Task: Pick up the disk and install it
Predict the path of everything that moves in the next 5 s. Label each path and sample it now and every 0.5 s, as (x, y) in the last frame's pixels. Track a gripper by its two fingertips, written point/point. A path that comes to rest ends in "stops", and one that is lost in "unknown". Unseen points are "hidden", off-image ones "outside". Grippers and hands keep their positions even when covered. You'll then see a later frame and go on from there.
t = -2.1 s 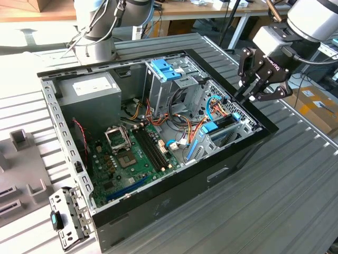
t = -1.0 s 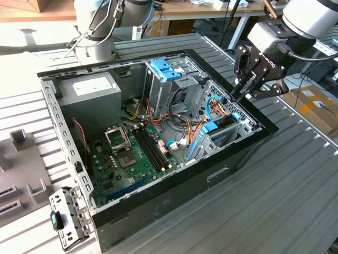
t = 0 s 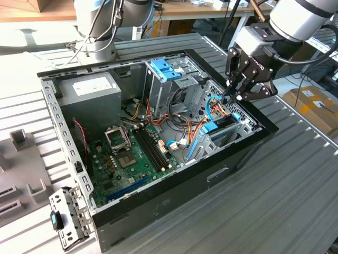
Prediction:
gripper: (227, 94)/(232, 101) (225, 96)/(230, 103) (224, 97)/(229, 104) (224, 97)/(229, 104) (226, 99)/(227, 102) (226, 100)/(227, 102) (225, 100)/(227, 102) (222, 101)/(223, 103) (219, 103)/(220, 105) (217, 104)/(218, 106) (216, 105)/(218, 107)

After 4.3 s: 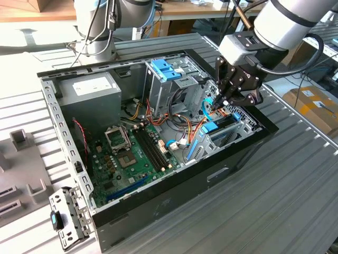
gripper: (217, 103)/(219, 106) (216, 104)/(218, 107) (216, 105)/(218, 107) (217, 106)/(219, 109) (218, 110)/(219, 112) (218, 111)/(219, 114) (217, 112)/(219, 114) (217, 113)/(219, 115) (220, 112)/(222, 115) (222, 112)/(224, 115) (225, 112)/(226, 114)

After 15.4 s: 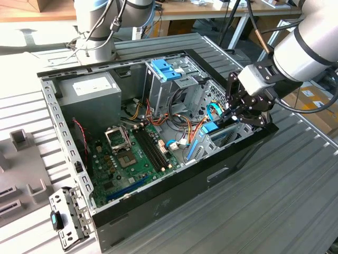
gripper: (226, 116)/(227, 118) (226, 116)/(227, 118) (224, 112)/(229, 122) (224, 112)/(230, 121) (226, 108)/(232, 117) (228, 105)/(234, 115) (228, 105)/(234, 115) (228, 105)/(234, 115) (227, 103)/(235, 116) (225, 94)/(241, 122) (225, 93)/(243, 122)

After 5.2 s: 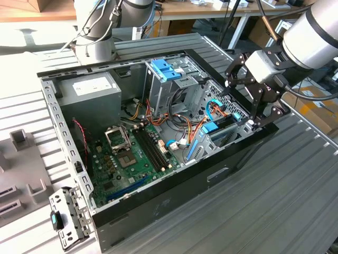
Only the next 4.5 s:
gripper: (225, 93)/(243, 122) (225, 98)/(238, 119) (228, 105)/(234, 114) (228, 105)/(233, 114) (222, 100)/(228, 109) (221, 98)/(226, 107) (220, 101)/(225, 110) (219, 102)/(225, 111) (221, 105)/(223, 109) (221, 105)/(223, 108)

